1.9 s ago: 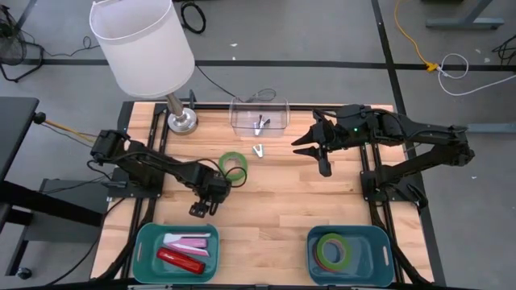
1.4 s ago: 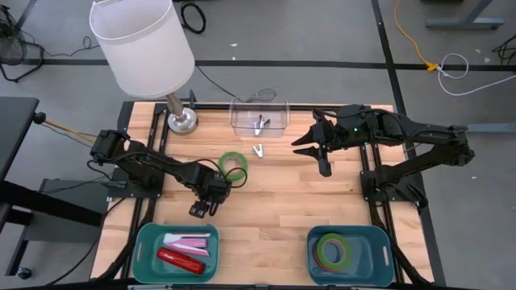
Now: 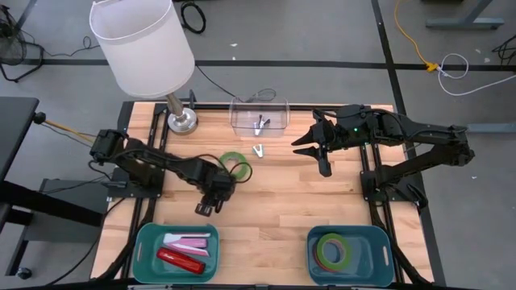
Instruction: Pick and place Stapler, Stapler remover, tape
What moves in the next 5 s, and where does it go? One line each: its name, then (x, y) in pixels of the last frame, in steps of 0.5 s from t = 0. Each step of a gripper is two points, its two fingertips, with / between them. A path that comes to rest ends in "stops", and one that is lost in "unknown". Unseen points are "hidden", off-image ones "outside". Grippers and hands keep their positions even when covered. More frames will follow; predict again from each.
purple staple remover: hidden hidden hidden (246, 125) (250, 115) (248, 104) (247, 106) (247, 106) (250, 112) (249, 121) (248, 124)
robot's left gripper: (221, 196)/(218, 203) (240, 172)/(238, 180) (244, 146)/(244, 154) (243, 126)/(244, 133) (246, 116)/(247, 123) (249, 101)/(252, 107) (246, 106)/(250, 111) (247, 104)/(251, 109) (249, 114)/(254, 118) (250, 112)/(257, 118) (252, 111)/(260, 119)
robot's right gripper: (292, 152)/(292, 145) (292, 152)/(292, 145) (295, 151)/(295, 144) (298, 142)/(298, 136) (309, 124)/(310, 118) (308, 117)/(309, 111) (303, 110)/(305, 104) (303, 110)/(304, 104) (303, 110)/(304, 104) (303, 111)/(305, 105) (301, 118)/(303, 112)

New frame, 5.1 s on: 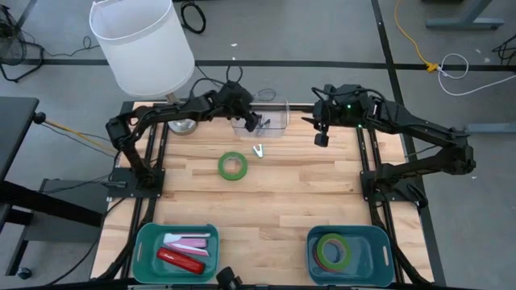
robot's left gripper: (255, 108)/(262, 117) (267, 102)/(272, 115) (267, 114)/(269, 127) (259, 143)/(256, 157) (252, 145)/(249, 159) (252, 145)/(249, 159) (252, 145)/(249, 159) (252, 150)/(249, 163) (244, 150)/(239, 162) stops

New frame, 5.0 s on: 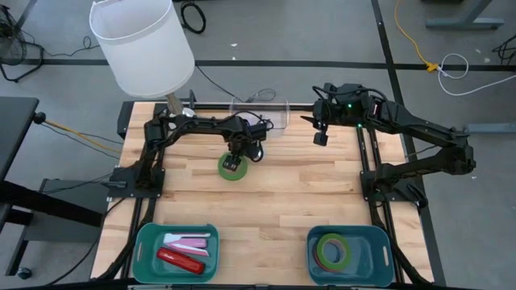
green tape roll: (233, 166) (232, 166) (239, 162) (246, 157) (253, 153) (263, 133) (273, 112) (283, 94) (289, 87) (293, 88) (293, 89)
robot's left gripper: (242, 152)/(237, 162) (240, 155)/(238, 159) (239, 155)/(238, 159) (240, 153)/(238, 158) (260, 138)/(258, 143) (266, 120)/(265, 126) (268, 89)/(269, 94) (280, 78)/(281, 83) (286, 70)/(287, 75) stops
robot's right gripper: (300, 116)/(301, 110) (300, 116)/(301, 110) (300, 116)/(301, 110) (300, 116)/(301, 110) (300, 115)/(302, 109) (304, 111)/(306, 105) (303, 107)/(305, 101) (300, 104)/(305, 94) (298, 110)/(303, 96) (294, 106)/(297, 90) (286, 112)/(287, 97)

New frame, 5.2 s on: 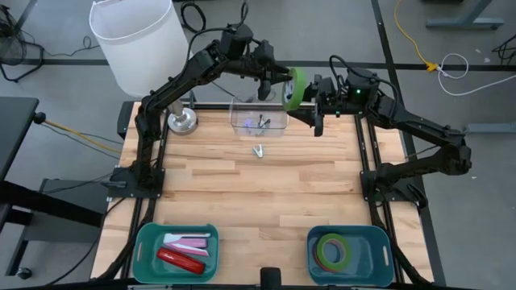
green tape roll: (293, 89) (294, 89) (294, 89) (295, 93) (298, 97) (298, 110) (297, 131) (297, 149) (312, 193) (328, 231) (334, 249)
robot's left gripper: (290, 72)/(290, 78) (290, 72)/(290, 78) (290, 72)/(290, 78) (286, 70)/(287, 82) (277, 78)/(279, 86) (277, 89)/(277, 90) (277, 96)/(277, 96) (274, 98)/(274, 99) (274, 99)/(274, 99) (277, 104)/(277, 105) (280, 113)/(279, 113)
robot's right gripper: (286, 112)/(287, 97) (286, 108)/(287, 100) (286, 108)/(287, 101) (287, 109)/(287, 103) (291, 115)/(291, 108) (295, 128)/(294, 121) (298, 152)/(296, 146) (296, 169)/(294, 163) (315, 217)/(311, 211) (340, 254)/(335, 248) (352, 270)/(347, 265)

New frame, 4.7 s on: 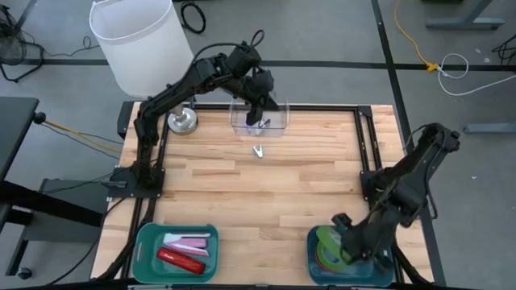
green tape roll: (335, 245) (333, 251) (336, 253) (339, 254) (343, 258) (347, 263) stops
robot's left gripper: (278, 109)/(278, 109) (280, 113)/(280, 114) (280, 114)/(280, 114) (280, 113)/(280, 114) (280, 113)/(280, 114) (280, 113)/(280, 114) (280, 113)/(280, 114) (279, 122)/(279, 122) (282, 134)/(281, 134) (282, 134)/(281, 134) (278, 141)/(277, 142)
robot's right gripper: (347, 264)/(343, 259) (352, 269)/(347, 264) (353, 267)/(349, 262) (356, 267)/(350, 261) (357, 270)/(348, 257) (363, 262)/(355, 251) (351, 236)/(347, 229) (328, 207)/(327, 204) (313, 189)/(313, 189) (330, 167)/(330, 167) (332, 172)/(332, 172)

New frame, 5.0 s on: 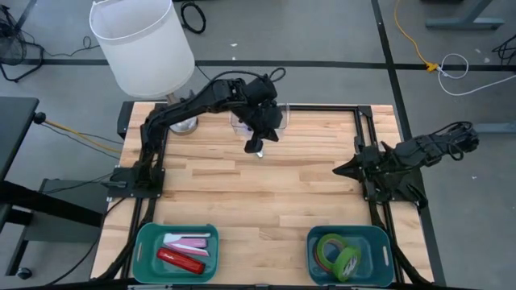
robot's left gripper: (278, 141)/(277, 142) (280, 155)/(280, 156) (276, 153)/(272, 157) (275, 151)/(266, 162) (267, 152)/(257, 160) (260, 152)/(251, 158) (269, 150)/(260, 157) (269, 144)/(258, 153) (267, 146)/(256, 155) (265, 147)/(255, 154) (263, 149)/(257, 153)
robot's right gripper: (332, 172)/(332, 172) (325, 168)/(325, 168) stops

